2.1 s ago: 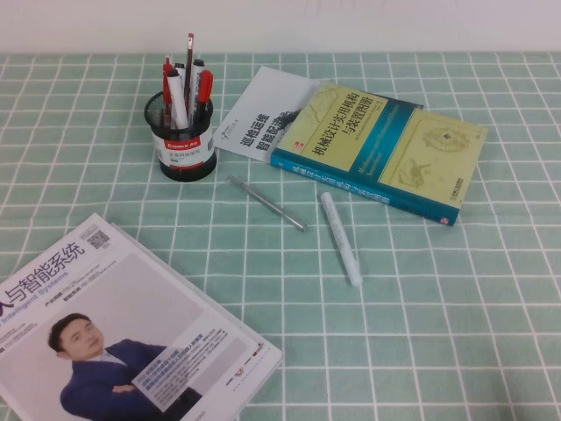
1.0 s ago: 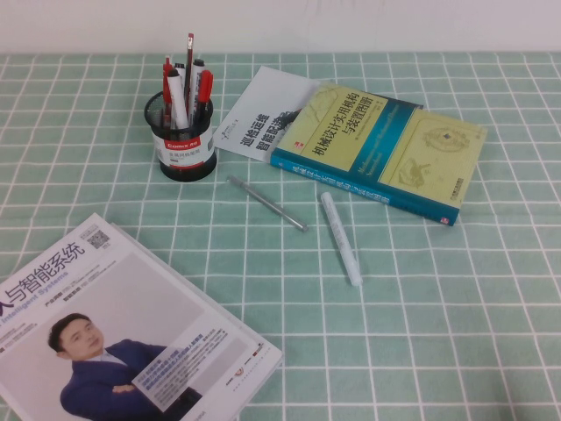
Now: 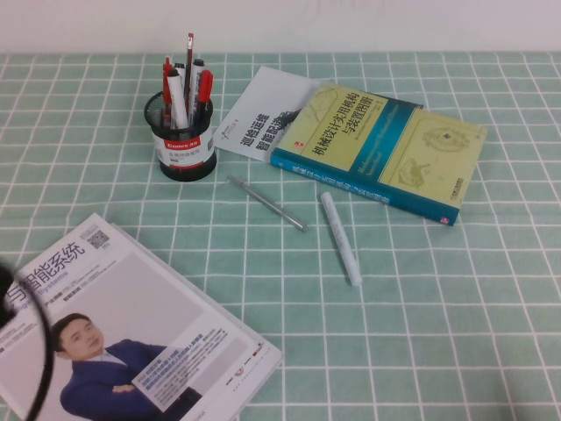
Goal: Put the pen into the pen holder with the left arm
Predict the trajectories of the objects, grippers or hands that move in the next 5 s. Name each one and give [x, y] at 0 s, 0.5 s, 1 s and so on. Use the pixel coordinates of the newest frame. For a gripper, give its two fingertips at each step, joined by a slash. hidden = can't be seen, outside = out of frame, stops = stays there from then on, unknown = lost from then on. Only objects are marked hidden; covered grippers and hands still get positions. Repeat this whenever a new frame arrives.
thin silver pen: [267, 203] [267, 203] [267, 203] [267, 203] [267, 203] [266, 204] [262, 208] [258, 211] [252, 214] [240, 216] [241, 216]
robot's left gripper: outside [159, 189]/[160, 189] [313, 199]/[314, 199] [308, 174]/[309, 174] [280, 189]/[313, 179] [238, 205]/[267, 193] [246, 210]/[273, 195] [240, 216]/[267, 202] [241, 216]/[255, 211] [237, 209]/[238, 208] [225, 213]/[247, 211]

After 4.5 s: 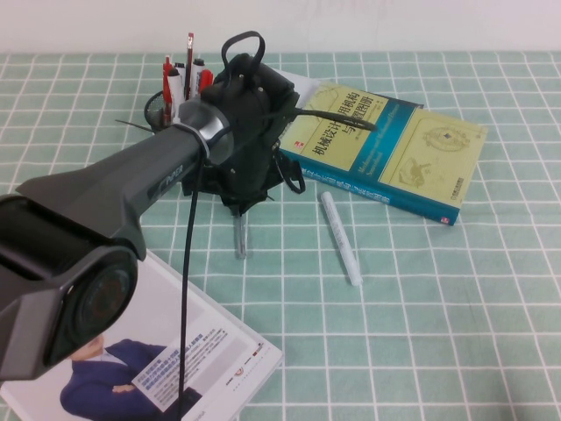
thin silver pen: [240, 216] [241, 216] [241, 217] [249, 187] [289, 73] [222, 54] [195, 49] [194, 53] [192, 61] [194, 74] [194, 94]
robot's left gripper: [237, 209]/[238, 208] [225, 213]/[247, 211] [235, 213]/[244, 213] [248, 185]/[252, 185] [287, 64]/[291, 65] [226, 44]/[230, 45] [188, 45]/[192, 45] [197, 46]/[200, 46] [192, 51]/[195, 51] [194, 63]/[197, 63] [185, 65]/[200, 65]

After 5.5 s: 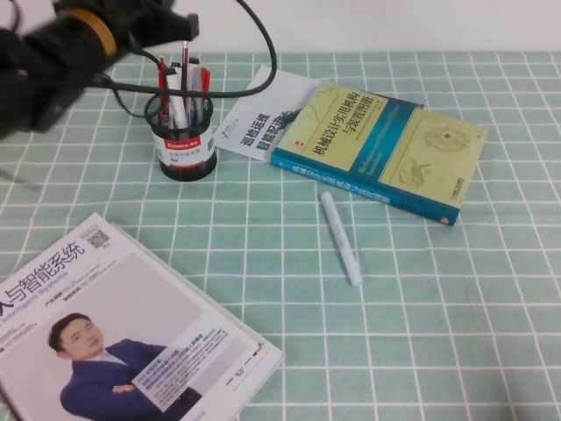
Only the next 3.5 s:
robot's left gripper: outside [79, 8]/[79, 8] [36, 197]/[36, 197] outside outside [2, 387]/[2, 387] outside outside

